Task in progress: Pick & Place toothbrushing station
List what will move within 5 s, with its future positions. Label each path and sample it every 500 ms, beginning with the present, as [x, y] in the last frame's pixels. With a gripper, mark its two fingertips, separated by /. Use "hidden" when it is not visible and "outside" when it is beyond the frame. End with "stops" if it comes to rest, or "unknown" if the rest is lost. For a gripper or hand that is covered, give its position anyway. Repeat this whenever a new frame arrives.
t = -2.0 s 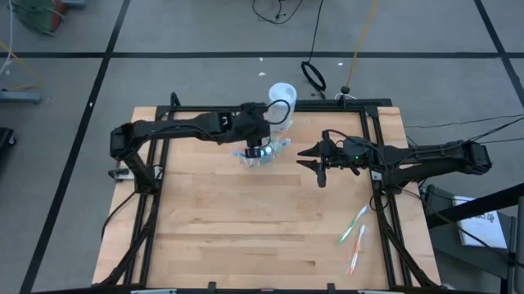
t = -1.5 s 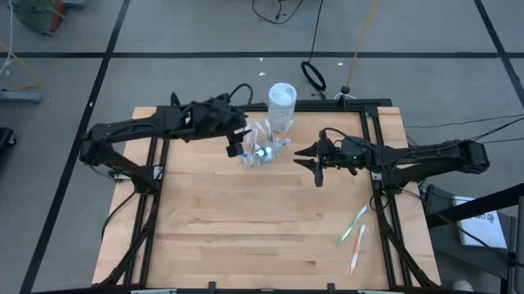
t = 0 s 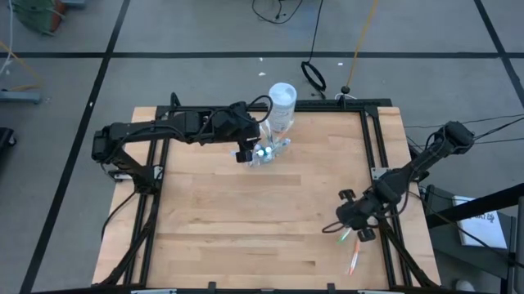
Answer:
green and white toothbrush: [352, 225] [353, 225] [336, 215] [314, 204] [293, 192] [290, 189] [286, 187] [286, 185] [286, 183] [284, 177] [284, 172]
robot's left gripper: [259, 125]/[260, 138] [259, 125]/[260, 138] [260, 124]/[261, 137] [263, 145]/[266, 155] [273, 159]/[277, 168] [285, 166]/[288, 173] [289, 166]/[292, 172] [291, 170]/[291, 172] [291, 168]/[291, 168] [290, 160]/[290, 160] [289, 157]/[289, 157]
robot's right gripper: [347, 229]/[344, 223] [353, 232]/[350, 226] [345, 225]/[344, 225] [309, 214]/[309, 214] [292, 195]/[291, 195] [284, 189]/[284, 189] [284, 188]/[284, 188] [284, 187]/[284, 187] [284, 188]/[284, 187] [283, 180]/[283, 178] [283, 177]/[283, 175]

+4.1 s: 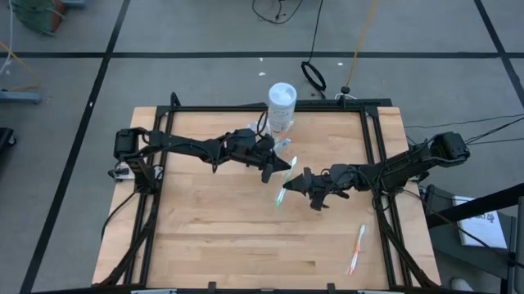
green and white toothbrush: [286, 183] [284, 176] [284, 172] [278, 161] [265, 148] [255, 144] [251, 146] stops
robot's left gripper: [290, 166]/[291, 166] [290, 159]/[290, 159] [289, 157]/[289, 158] [288, 151]/[288, 151] [268, 138]/[268, 138] [263, 128]/[263, 128] [252, 140]/[252, 140] [244, 141]/[244, 141] [245, 143]/[246, 143] [243, 141]/[249, 146] [241, 131]/[249, 138]
robot's right gripper: [284, 188]/[284, 187] [283, 178]/[283, 176] [283, 178]/[283, 175] [283, 182]/[284, 173] [283, 187]/[284, 176] stops

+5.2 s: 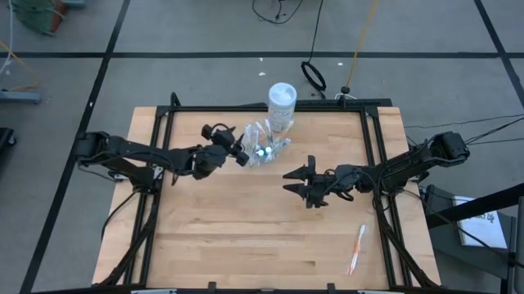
orange and white toothbrush: [357, 250] [357, 250] [357, 250] [357, 250] [357, 250] [357, 249] [331, 217] [299, 177] [274, 145] stops
robot's left gripper: [236, 127]/[244, 134] [237, 131]/[244, 139] [240, 129]/[246, 138] [245, 134]/[250, 143] [245, 134]/[250, 143] [245, 134]/[250, 143] [245, 134]/[250, 143] [245, 143]/[250, 152] [247, 150]/[251, 159] stops
robot's right gripper: [283, 186]/[283, 177] [282, 184]/[283, 172] [285, 208]/[285, 196] [333, 253]/[342, 251] [353, 252]/[362, 251] [353, 246]/[356, 245] [329, 236]/[329, 235] [285, 171]/[285, 170] [275, 135]/[275, 134] [273, 137]/[273, 136] [272, 139]/[275, 134]

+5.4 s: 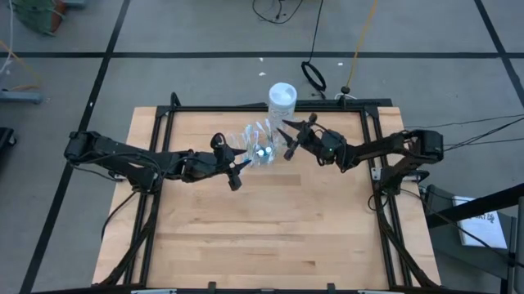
robot's left gripper: [247, 151]/[251, 160] [247, 151]/[251, 160] [247, 151]/[251, 160] [245, 148]/[249, 157] [222, 132]/[227, 142] [210, 127]/[215, 137] [200, 127]/[205, 136] [195, 142]/[196, 153] [188, 144]/[189, 155] [192, 152]/[193, 163] [199, 160]/[199, 171]
robot's right gripper: [277, 128]/[282, 121] [281, 129]/[281, 128] [280, 128]/[282, 125] [280, 135]/[285, 127] [303, 137]/[307, 129] [312, 132]/[316, 124] [320, 132]/[324, 124] [332, 159]/[332, 150] [335, 171]/[333, 162] [342, 177]/[340, 168] [340, 182]/[337, 173]

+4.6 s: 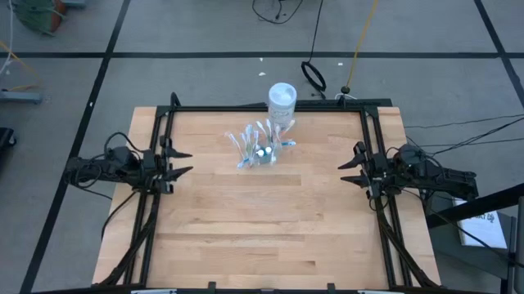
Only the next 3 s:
robot's right gripper: [343, 177]/[340, 168] [339, 182]/[336, 174] [334, 184]/[331, 176] stops

